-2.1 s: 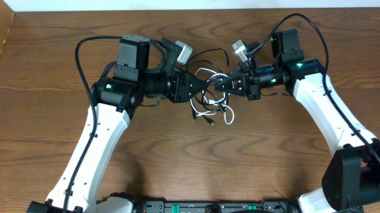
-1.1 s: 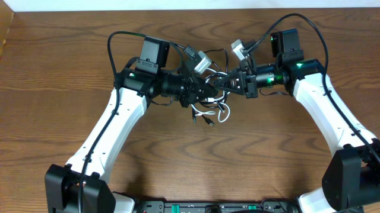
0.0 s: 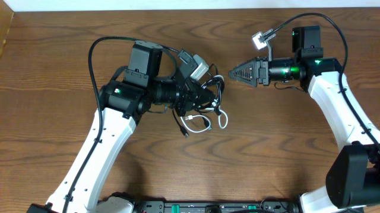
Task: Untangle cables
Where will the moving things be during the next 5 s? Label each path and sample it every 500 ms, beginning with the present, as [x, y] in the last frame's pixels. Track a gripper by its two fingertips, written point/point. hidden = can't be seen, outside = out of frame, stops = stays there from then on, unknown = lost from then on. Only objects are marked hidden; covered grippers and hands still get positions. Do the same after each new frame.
white cable: [211, 111] [216, 107] [219, 107] [207, 105] [205, 103] [206, 103] [211, 99] [238, 93] [274, 86] [270, 88] [259, 93]
black cable with grey USB plug: [201, 102] [203, 99] [205, 98] [194, 99] [183, 116] [189, 122] [191, 123] [192, 122] [193, 121] [192, 120] [190, 119]
thin black cable: [210, 92] [215, 89] [215, 87] [200, 81] [191, 80] [191, 77] [193, 77] [193, 78] [193, 77] [198, 86] [203, 96]
robot's left gripper: [214, 96]/[214, 96] [222, 90]/[222, 91] [225, 93]/[225, 94] [202, 77]/[203, 77] [196, 74]/[196, 73] [197, 72]/[196, 71] [199, 76]/[199, 75] [199, 77]/[199, 76] [193, 75]/[193, 73] [181, 69]/[182, 68] [189, 73]/[191, 72]
robot's right gripper: [230, 74]/[234, 71] [230, 58]/[232, 51] [228, 51]/[233, 54] [217, 76]/[228, 79] [223, 70]/[238, 71] [220, 71]/[230, 63] [229, 55]/[233, 54] [290, 79]/[293, 81] [342, 95]/[345, 97] [354, 98]/[356, 101] [317, 78]/[335, 89]

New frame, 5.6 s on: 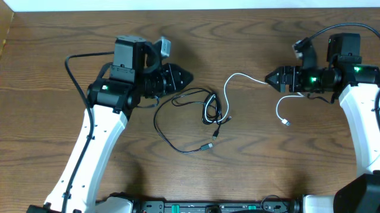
white cable: [246, 98] [246, 97] [246, 96] [246, 94] [247, 94] [247, 94] [245, 94] [243, 83] [239, 82] stops
black cable with grey USB plug: [189, 118] [189, 118] [189, 118] [190, 115] [192, 113] [193, 111] [193, 109] [189, 101] [188, 89] [188, 85] [187, 85]
thin black cable: [209, 108] [209, 108] [209, 107] [211, 101] [214, 94] [212, 86] [205, 81] [205, 71] [202, 64] [199, 58] [197, 56]
robot's left gripper: [187, 79]/[192, 77] [203, 99]/[211, 100] [203, 98]/[207, 99] [210, 90]/[212, 90] [209, 83]/[209, 83] [208, 76]/[209, 76] [205, 71]/[206, 71] [202, 61]/[203, 60] [200, 49]/[200, 49] [194, 36]/[194, 36] [193, 35]/[193, 35]
robot's right gripper: [267, 79]/[285, 79] [278, 78]/[299, 84] [278, 78]/[300, 84] [265, 81]/[286, 84] [237, 87]/[257, 85] [222, 79]/[235, 77] [213, 83]/[219, 81] [231, 82]/[240, 84] [226, 68]/[240, 63] [213, 86]/[215, 73] [206, 76]/[202, 61]

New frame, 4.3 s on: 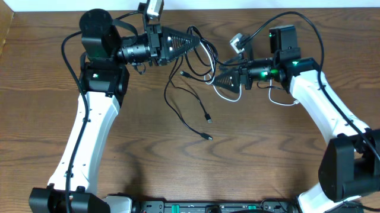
white cable: [240, 82] [239, 81] [238, 81] [236, 78] [233, 82] [231, 91] [229, 99] [233, 105] [236, 105] [230, 101] [237, 105]
black cable with grey USB plug: [188, 86] [187, 85] [187, 85] [186, 83] [185, 86] [180, 95] [178, 104] [187, 106] [188, 108] [183, 106] [180, 112]
thin black cable: [201, 59] [197, 57] [196, 56] [193, 51] [188, 54] [179, 67] [173, 80] [189, 90] [191, 94] [180, 85] [192, 98]
robot's left gripper: [197, 39]/[197, 39] [193, 36]/[193, 35] [193, 34]/[193, 33] [190, 31]/[190, 30] [188, 26]/[188, 26] [177, 68]/[178, 68] [163, 70]/[164, 69] [183, 80]/[184, 80] [188, 82]/[188, 82] [177, 70]/[178, 69] [176, 66]/[177, 64]
robot's right gripper: [213, 81]/[219, 69] [212, 83]/[208, 69] [206, 74]/[202, 63] [210, 72]/[206, 61] [198, 73]/[197, 71] [245, 65]/[245, 65] [305, 83]/[307, 84] [219, 86]/[234, 79] [212, 99]/[221, 93] [230, 82]/[234, 73] [210, 93]/[216, 83]

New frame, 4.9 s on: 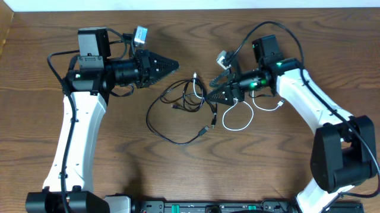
white cable: [237, 105] [237, 105] [236, 105] [233, 102] [231, 97] [243, 95] [262, 97] [260, 100] [260, 103] [267, 92] [283, 57]
black cable with grey USB plug: [180, 112] [180, 112] [180, 111] [182, 111] [182, 110] [177, 109] [167, 109] stops
thin black cable: [192, 98] [191, 98] [191, 96] [184, 93] [183, 86] [173, 82] [161, 82] [164, 83] stops
robot's left gripper: [176, 66]/[177, 64] [184, 78]/[195, 77] [182, 92]/[183, 92] [184, 80]/[185, 80] [184, 74]/[185, 73] [155, 63]/[155, 63] [149, 62]/[150, 62] [160, 65]/[160, 65] [159, 66]/[159, 65] [158, 69]/[158, 68] [157, 69]/[158, 68]
robot's right gripper: [207, 97]/[211, 86] [233, 85]/[246, 84] [233, 90]/[247, 90] [214, 89]/[224, 85] [207, 84]/[219, 75] [256, 83]/[256, 83] [264, 93]/[274, 95] [253, 77]/[271, 77] [248, 89]/[261, 85] [251, 98]/[252, 97] [281, 40]/[281, 40]

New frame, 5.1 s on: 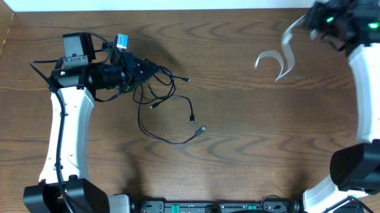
white cable: [286, 50] [374, 49] [362, 57] [361, 59] stops
black cable with grey USB plug: [166, 109] [166, 109] [166, 110] [174, 109] [180, 108] [184, 107] [178, 105] [176, 106] [174, 106] [174, 105] [180, 95]
thin black cable: [163, 85] [161, 85] [168, 89] [181, 88] [189, 87] [189, 84] [183, 84] [182, 82] [181, 81] [181, 77] [177, 67]
robot's left gripper: [157, 69]/[157, 68] [156, 69]/[156, 69] [165, 73]/[166, 72] [167, 73]/[168, 73] [187, 71]/[188, 71] [188, 67]/[189, 67] [184, 66]/[185, 66] [179, 66]/[180, 66] [179, 66]/[180, 66] [180, 66]/[181, 66] [171, 58]/[172, 58]
robot's right gripper: [312, 11]/[312, 11] outside outside [354, 30]/[376, 45] [256, 34]/[274, 36] [206, 66]/[217, 60] [195, 69]/[206, 66] [193, 71]/[202, 68] [189, 73]/[197, 71] [180, 64]/[188, 64] [201, 78]/[204, 79]

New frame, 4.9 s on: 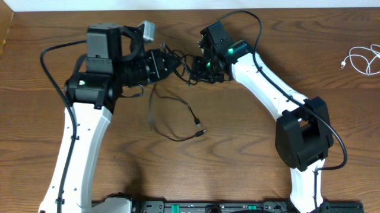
white cable: [363, 60] [363, 60] [363, 60] [363, 60] [367, 62] [372, 64] [376, 66] stops
black cable with grey USB plug: [176, 101] [198, 72] [240, 89] [321, 62] [347, 58] [358, 64] [368, 70] [356, 71] [348, 72] stops
thin black cable: [181, 66] [163, 70] [159, 88] [154, 125] [153, 134] stops
robot's left gripper: [178, 61]/[178, 61] [136, 51]/[137, 51] [130, 59]/[131, 58] [133, 87]/[135, 85] [161, 87]/[164, 86] [160, 83]/[163, 83] [153, 82]/[157, 81] [148, 74]/[154, 73] [99, 77]/[104, 73] [91, 81]/[96, 77] [92, 82]/[97, 78]
robot's right gripper: [193, 77]/[198, 78] [251, 84]/[251, 84] [297, 88]/[297, 88] [371, 30]/[371, 30] outside outside outside [337, 42]/[359, 60] [211, 77]/[229, 75] [168, 124]/[182, 119] [166, 132]/[177, 128]

